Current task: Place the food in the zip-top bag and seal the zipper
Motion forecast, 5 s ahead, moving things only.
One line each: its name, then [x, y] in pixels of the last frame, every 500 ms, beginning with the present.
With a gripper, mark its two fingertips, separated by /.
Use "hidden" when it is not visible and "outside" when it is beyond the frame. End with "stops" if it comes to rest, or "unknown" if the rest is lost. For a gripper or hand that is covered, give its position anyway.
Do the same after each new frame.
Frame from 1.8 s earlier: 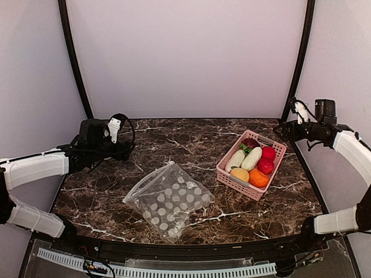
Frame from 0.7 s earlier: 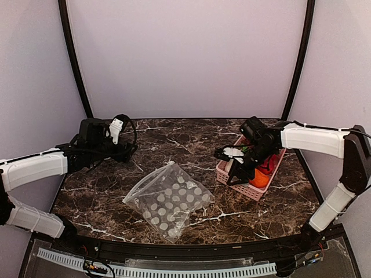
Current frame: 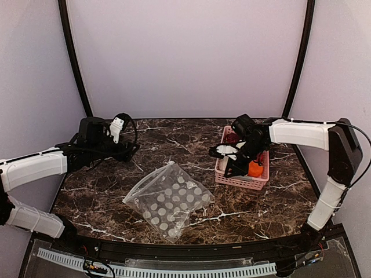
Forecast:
clear dotted zip-top bag: [168, 199] [168, 199] [168, 199] [171, 200] [174, 201] [144, 156] [144, 158] [155, 171] [157, 169] [157, 168] [154, 165]
pink plastic basket: [243, 158] [248, 160] stops
yellow peach: [238, 170] [244, 174] stops
white radish with leaves: [225, 160] [231, 163] stops
robot's left gripper: [123, 138]/[139, 146] [126, 139]/[141, 148] [127, 143]/[142, 148] [134, 177]/[149, 177] [148, 184]/[149, 183] [131, 128]/[132, 128] [165, 177]/[174, 185] [169, 156]/[182, 167] [170, 169]/[179, 184] [169, 175]/[175, 187] [164, 170]/[166, 175]
robot's right gripper: [226, 176]/[226, 174] [234, 180]/[234, 178] [225, 167]/[226, 156] [227, 164]/[228, 153] [224, 171]/[224, 160] [224, 161]/[225, 153] [227, 150]/[228, 143] [226, 156]/[228, 149] [229, 154]/[232, 147] stops

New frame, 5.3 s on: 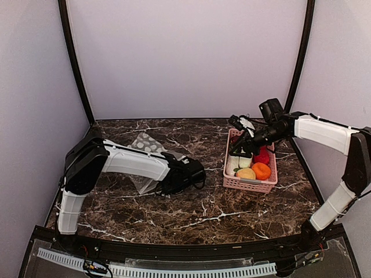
clear dotted zip-top bag: [151, 162] [161, 138] [159, 140] [162, 137] [167, 138] [165, 143] [163, 145] [163, 145] [164, 146] [166, 147] [167, 148]
yellow peach: [246, 175] [246, 175] [246, 175] [246, 175] [246, 175] [246, 175] [246, 175] [246, 175] [246, 175] [246, 174] [239, 162]
robot's left gripper: [160, 168]/[160, 169] [161, 130]/[162, 131] [165, 137]/[165, 137] [163, 125]/[164, 125] [165, 128]/[166, 128] [166, 130]/[167, 130] [168, 134]/[168, 134] [168, 134]/[169, 135] [170, 136]/[171, 136] [171, 137]/[172, 137] [172, 138]/[173, 138]
robot's right gripper: [231, 153]/[234, 146] [228, 115]/[232, 109] [190, 132]/[195, 130] [178, 131]/[187, 129] [190, 124]/[192, 124] [186, 129]/[193, 126] [211, 137]/[218, 129] [242, 160]/[247, 153] [244, 173]/[249, 167] [242, 178]/[249, 172] [242, 166]/[248, 161]

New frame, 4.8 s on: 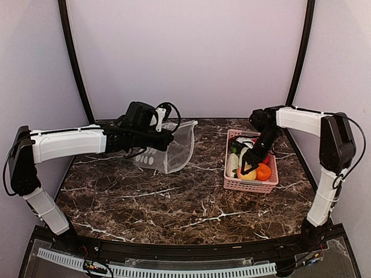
clear dotted zip-top bag: [166, 148] [168, 149] [171, 148] [172, 141] [173, 143] [178, 143] [181, 143] stops
yellow peach: [246, 173] [224, 141] [194, 128] [190, 130] [182, 134] [178, 154] [174, 169] stops
robot's left gripper: [172, 138]/[173, 138] [173, 139]/[174, 139] [179, 137]/[180, 137] [174, 124]/[174, 124] [176, 124]/[176, 124] [175, 127]/[175, 127] [175, 133]/[176, 133] stops
robot's right gripper: [243, 173]/[249, 168] [226, 135]/[230, 130] [192, 127]/[194, 122] [190, 129]/[193, 123] [178, 130]/[186, 120] [183, 117]/[190, 106] [225, 120]/[233, 113] [245, 138]/[252, 134] [241, 139]/[246, 129] [238, 151]/[240, 138] [236, 150]/[238, 135]

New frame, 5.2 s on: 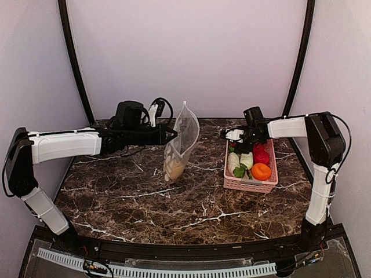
dark red apple: [238, 144] [238, 139] [239, 135] [247, 142] [244, 145] [243, 144] [243, 142] [246, 125] [203, 112] [190, 122] [191, 132]
robot's left gripper: [176, 134]/[177, 134] [177, 135]/[178, 135] [178, 135]/[178, 135] [178, 136]/[179, 136] [179, 137]/[179, 137] [179, 137]/[179, 137] [179, 137]/[179, 137] [179, 137]/[179, 137] [179, 137]/[179, 137] [178, 129]/[178, 129] [178, 126]/[179, 126]
robot's right gripper: [236, 150]/[238, 136] [237, 143]/[241, 131] [239, 140]/[245, 128] [243, 147]/[251, 137] [241, 145]/[251, 137] [238, 145]/[248, 140] [238, 145]/[247, 142] [244, 127]/[253, 124] [205, 116]/[207, 109] [191, 129]/[195, 123] [190, 130]/[197, 122]

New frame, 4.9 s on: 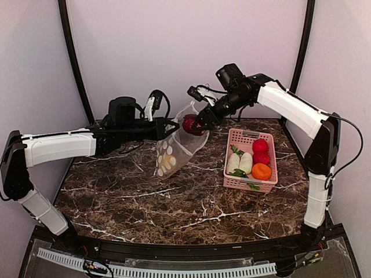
clear dotted zip-top bag: [180, 144] [186, 146] [185, 145] [184, 144] [184, 145] [184, 145] [184, 145] [185, 146] [186, 146] [187, 146] [189, 145]
yellow peach: [168, 163] [175, 174] [177, 173] [180, 173] [180, 173] [180, 173] [180, 173] [180, 174] [180, 174] [181, 173] [184, 173]
dark red apple: [194, 125] [181, 158] [182, 158] [183, 159] [183, 159] [183, 159] [183, 159] [183, 160] [183, 160] [184, 160] [186, 159]
bright red tomato: [260, 146] [260, 146] [260, 146] [260, 146] [260, 146] [260, 146] [260, 146] [259, 145] [259, 123] [234, 107] [203, 105]
robot's left gripper: [178, 126]/[178, 126] [179, 127]/[179, 127] [177, 128]/[178, 128] [177, 129]/[178, 129] [179, 133]/[179, 133] [179, 133]/[179, 133] [179, 133]/[180, 133] [182, 136]/[183, 136] [182, 138]/[182, 138] [182, 134]/[183, 134] [182, 128]/[182, 128]
robot's right gripper: [192, 129]/[199, 122] [183, 127]/[193, 116] [209, 115]/[219, 103] [251, 140]/[260, 133] [258, 148]/[268, 141] [256, 147]/[267, 140] [255, 148]/[266, 142] [255, 145]/[265, 141] [256, 123]/[265, 119] [230, 98]/[235, 93] [204, 104]/[207, 98]

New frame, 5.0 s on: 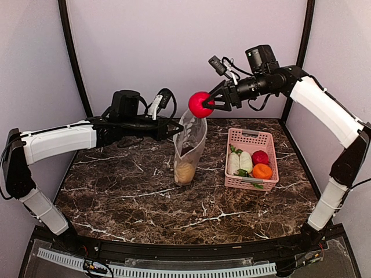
clear dotted zip-top bag: [189, 145] [189, 150] [190, 152] [191, 154] [189, 156] [186, 155] [187, 155] [188, 156] stops
yellow peach: [184, 173] [184, 178] [189, 181] [190, 185] [181, 186] stops
dark red apple: [186, 159] [185, 162] [185, 165] [185, 168] [185, 171] stops
bright red tomato: [201, 105] [195, 119] [192, 137] [189, 152] [187, 155] [187, 155] stops
robot's left gripper: [182, 128]/[182, 128] [183, 130]/[184, 130] [186, 131]/[186, 131] [187, 136]/[187, 136] [182, 132]/[183, 132] [183, 135]/[184, 135] [187, 137]/[187, 137] [190, 140]/[191, 140] stops
robot's right gripper: [203, 105]/[206, 99] [197, 118]/[203, 112] [195, 131]/[201, 121] [193, 128]/[203, 114] [215, 124]/[224, 106] [245, 137]/[254, 125] [258, 144]/[267, 137] [257, 149]/[266, 142] [255, 156]/[264, 150] [255, 158]/[263, 152] [255, 160]/[265, 153]

